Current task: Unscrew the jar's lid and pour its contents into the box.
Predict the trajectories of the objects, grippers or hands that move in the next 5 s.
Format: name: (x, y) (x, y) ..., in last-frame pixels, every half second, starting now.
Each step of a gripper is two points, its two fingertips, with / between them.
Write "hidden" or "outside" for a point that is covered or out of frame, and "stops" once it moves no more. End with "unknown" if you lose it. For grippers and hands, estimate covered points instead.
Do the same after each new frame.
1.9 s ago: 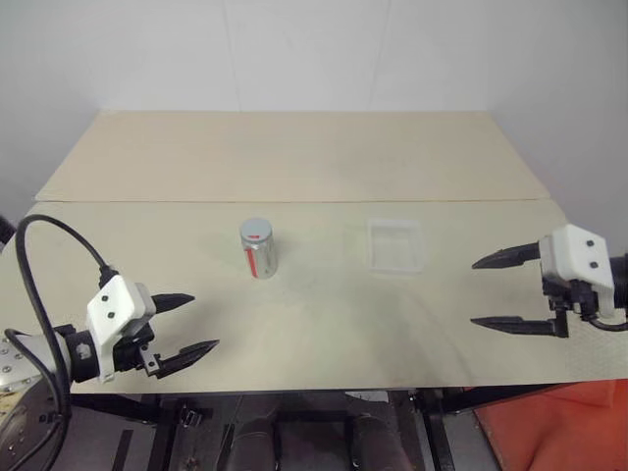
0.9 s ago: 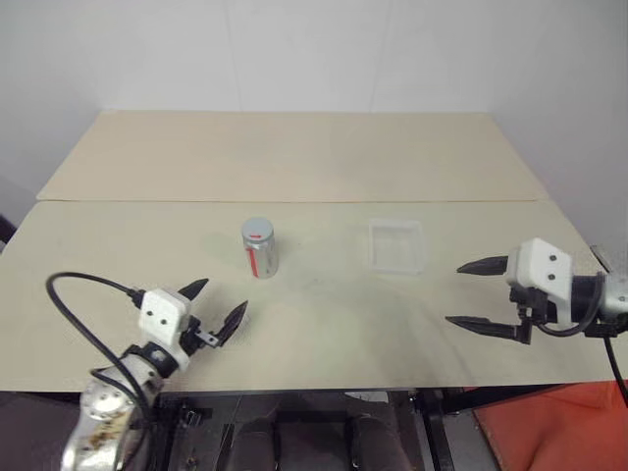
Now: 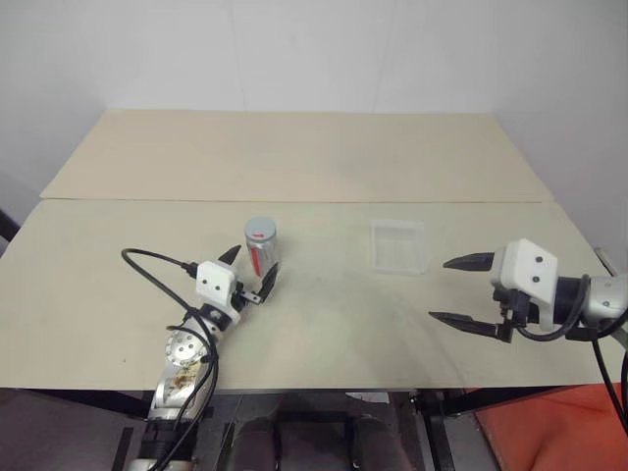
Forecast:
silver jar with red stripe: (260, 252) (264, 251) (264, 249) (303, 244) (326, 246) (330, 246) (329, 246) (329, 246) (331, 247) (332, 259) (333, 273)
gray lid with red mark: (260, 231) (261, 231) (262, 229) (304, 225) (329, 229) (331, 229) (330, 229) (331, 229) (331, 230) (333, 242) (335, 257)
left gripper: (241, 244)/(278, 262) (246, 231)/(283, 245) (252, 233)/(279, 237) (297, 226)/(320, 239) (320, 228)/(343, 247) (323, 229)/(346, 250) (323, 230)/(345, 250) (324, 230)/(346, 250) (325, 230)/(346, 251) (329, 240)/(348, 266) (334, 252)/(350, 285)
right gripper: (443, 265)/(428, 313) (443, 254)/(427, 302) (442, 252)/(425, 300) (370, 217)/(344, 259) (337, 205)/(304, 242) (337, 200)/(303, 234) (332, 209)/(300, 242) (332, 210)/(304, 238) (330, 210)/(304, 236) (321, 225)/(311, 258) (309, 244)/(320, 286)

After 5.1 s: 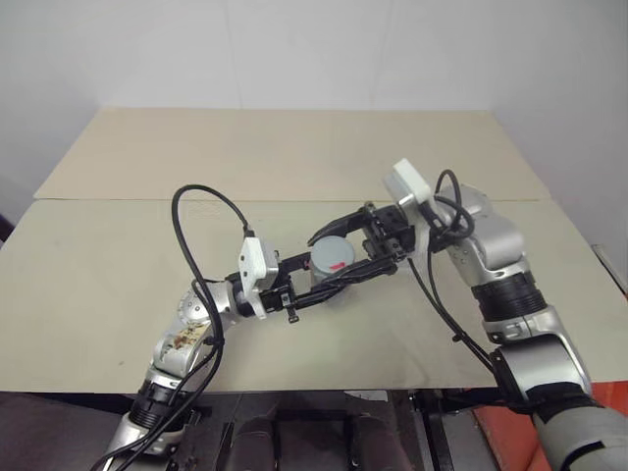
silver jar with red stripe: (332, 272) (324, 276) (321, 243) (321, 239) (321, 240) (322, 241) (323, 252) (328, 271) (332, 279) stops
gray lid with red mark: (333, 256) (325, 260) (321, 226) (322, 221) (322, 222) (322, 224) (325, 235) (329, 256) (333, 264) stops
left gripper: (332, 251)/(348, 284) (323, 255)/(342, 280) (314, 225)/(338, 243) (313, 221)/(338, 240) (313, 223)/(338, 242) (314, 224)/(338, 243) (318, 234)/(340, 257) (326, 251)/(344, 280) (333, 257)/(349, 290) stops
right gripper: (307, 244)/(318, 285) (366, 217)/(377, 276) (335, 197)/(295, 233) (335, 193)/(295, 223) (331, 198)/(293, 228) (328, 198)/(293, 223) (321, 213)/(298, 240) (319, 230)/(310, 270) (328, 232)/(330, 284) (338, 228)/(338, 284) (340, 222)/(328, 273)

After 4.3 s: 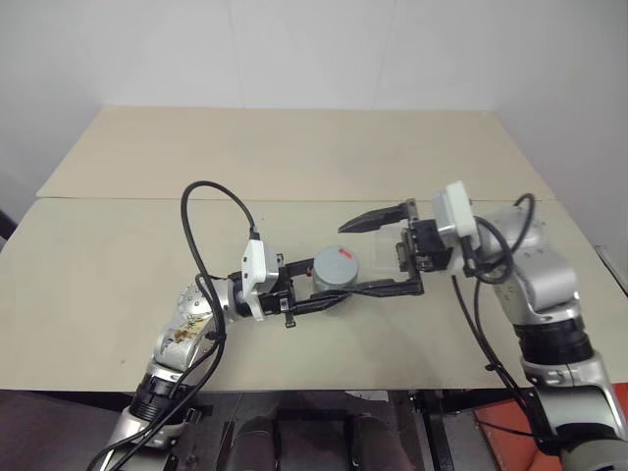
silver jar with red stripe: (334, 282) (333, 279) (333, 276) (331, 273) (330, 271) (325, 270) (317, 269) stops
gray lid with red mark: (336, 267) (335, 264) (335, 261) (333, 257) (331, 256) (326, 255) (318, 253) stops
left gripper: (336, 259)/(352, 293) (334, 257)/(351, 289) (332, 256)/(349, 285) (329, 253)/(347, 281) (328, 252)/(346, 279) (323, 251)/(341, 278) (316, 248)/(335, 275) (315, 248)/(334, 274) (319, 251)/(337, 277) stops
right gripper: (338, 231)/(341, 288) (339, 224)/(332, 277) (341, 218)/(323, 266) (345, 214)/(318, 258) (338, 216)/(311, 260) (330, 219)/(304, 262) (349, 222)/(322, 262) (343, 232)/(321, 279) (323, 228)/(300, 274) (320, 220)/(292, 262) (329, 228)/(305, 272)

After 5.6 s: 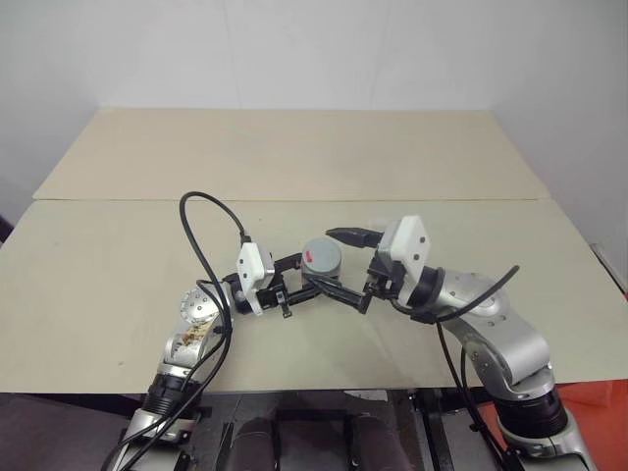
silver jar with red stripe: (320, 272) (320, 272) (320, 272) (319, 272) (323, 268) (326, 240) (364, 191) (382, 176) (390, 176) (379, 188) (403, 158)
gray lid with red mark: (321, 256) (322, 256) (324, 246) (394, 232) (453, 309) (470, 329) (480, 335) (486, 341) (488, 341) (485, 336) (487, 336)
left gripper: (319, 252)/(338, 279) (319, 252)/(338, 279) (319, 252)/(338, 279) (319, 252)/(337, 279) (322, 248)/(341, 274) (324, 224)/(345, 247) (371, 175)/(375, 201) (400, 167)/(387, 192) (408, 166)/(394, 192) (385, 175)/(392, 196) (423, 154)/(405, 165)
right gripper: (325, 233)/(302, 275) (323, 235)/(304, 269) (326, 227)/(307, 259) (398, 215)/(375, 239) (457, 295)/(434, 313) (465, 293)/(435, 317) (459, 277)/(424, 301) (459, 281)/(421, 302) (460, 281)/(420, 301) (460, 276)/(420, 296) (457, 277)/(415, 298)

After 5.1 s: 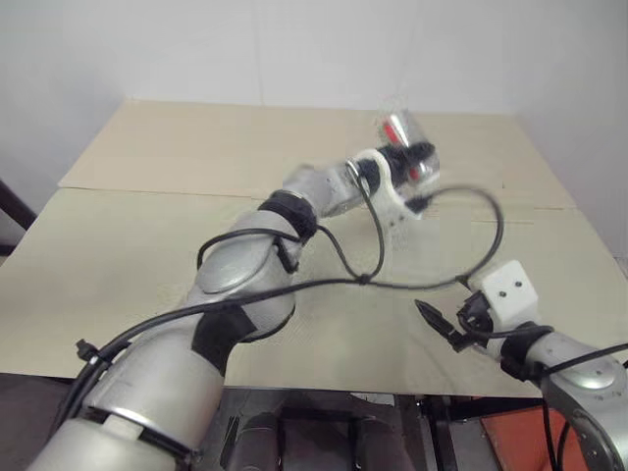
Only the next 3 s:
silver jar with red stripe: (410, 149) (427, 180) (389, 171) (345, 185) (333, 213) (330, 217) (323, 220)
gray lid with red mark: (488, 337) hidden hidden (481, 335) (481, 335) (479, 334) (471, 330)
brown capsule: hidden (408, 265) (402, 264) (402, 265) (402, 265) (401, 265) (394, 263)
left gripper: (435, 148)/(408, 157) (448, 184)/(424, 178) (397, 153)/(401, 177) (334, 176)/(360, 186) (319, 203)/(348, 213) (306, 213)/(345, 229) (280, 229)/(314, 247)
right gripper: (456, 278)/(414, 299) (463, 293)/(420, 312) (460, 281)/(417, 302) (444, 268)/(405, 292) (436, 267)/(399, 290) stops

